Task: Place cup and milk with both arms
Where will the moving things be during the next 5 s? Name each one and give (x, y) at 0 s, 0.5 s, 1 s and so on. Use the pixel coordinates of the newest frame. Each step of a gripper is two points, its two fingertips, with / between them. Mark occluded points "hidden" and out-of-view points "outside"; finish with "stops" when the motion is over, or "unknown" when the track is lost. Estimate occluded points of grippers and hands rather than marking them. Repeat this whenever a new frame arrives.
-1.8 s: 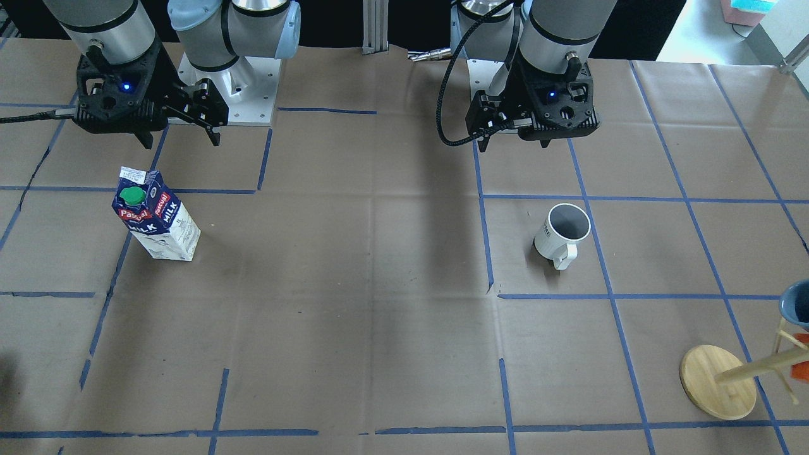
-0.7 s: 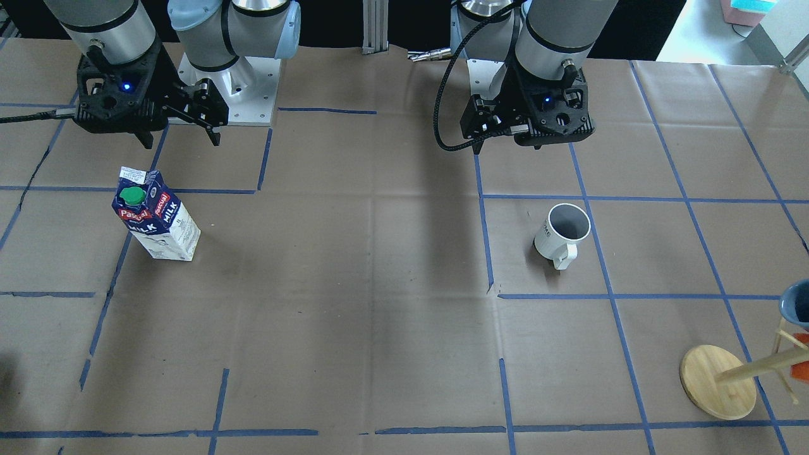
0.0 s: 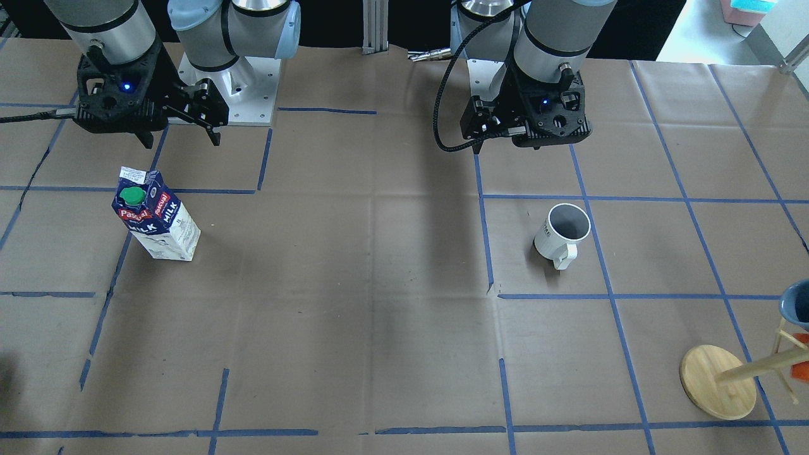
white mug: (562, 234) (562, 234) (562, 234) (562, 234) (562, 234) (562, 234) (530, 246) (498, 259) (457, 281) (400, 324) (393, 333)
robot's left gripper: (532, 145)/(478, 149) (548, 159)/(496, 158) (599, 186)/(551, 184) (616, 205)/(573, 205) (611, 217)/(570, 216) (598, 224)/(564, 224) (576, 224)/(574, 224) (553, 237)/(551, 237) (479, 273)/(477, 273) (424, 322)/(422, 322) (417, 330)/(415, 330)

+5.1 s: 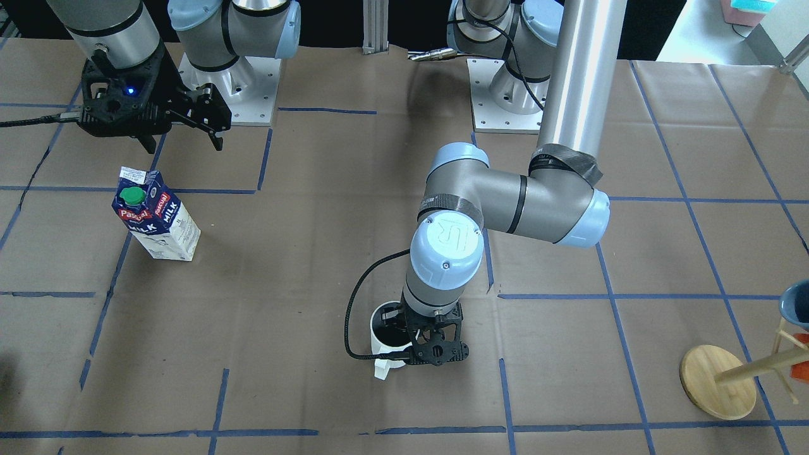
blue and white milk carton: (157, 217) (157, 217) (157, 217) (157, 217) (157, 217) (157, 217) (157, 217) (156, 218) (145, 220) (135, 222) (144, 235)
robot's left gripper: (417, 329)/(415, 330) (418, 326)/(415, 326) (431, 320)/(406, 324) (461, 269)/(409, 275) (537, 173)/(482, 174) (591, 91)/(536, 93) (590, 92)/(536, 93) (584, 105)/(531, 105) stops
robot's right gripper: (217, 146)/(154, 148) (216, 146)/(154, 148) (215, 146)/(153, 148) (166, 149)/(103, 149) (146, 148)/(85, 147) (144, 169)/(86, 166) (149, 193)/(94, 191) (167, 200)/(117, 198) (163, 207)/(123, 205) (145, 209)/(121, 208) (116, 210)/(88, 208)

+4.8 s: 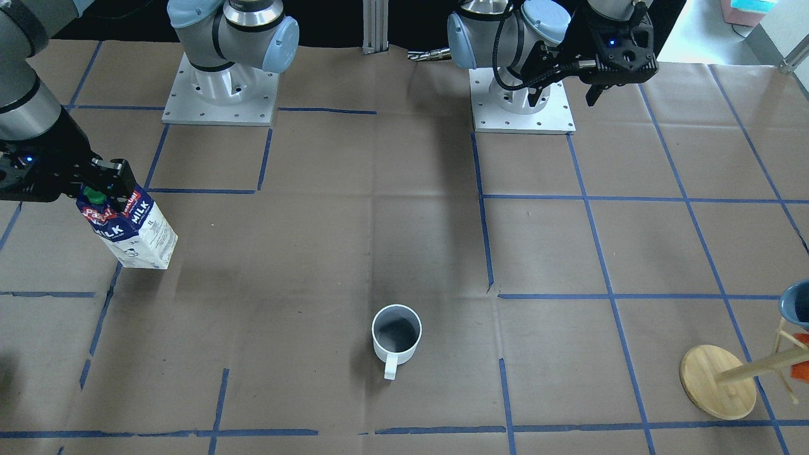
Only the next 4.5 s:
blue and white milk carton: (128, 224) (178, 259) (228, 294) (279, 328) (300, 337) (321, 344) (341, 351) stops
robot's right gripper: (125, 207)/(98, 205) (112, 227)/(81, 227) (199, 280)/(164, 280) (298, 333)/(265, 333) (341, 352)/(310, 352) (361, 352)/(320, 352) (363, 340)/(300, 341) (318, 254)/(249, 260) (230, 162)/(163, 164) (217, 145)/(154, 145)

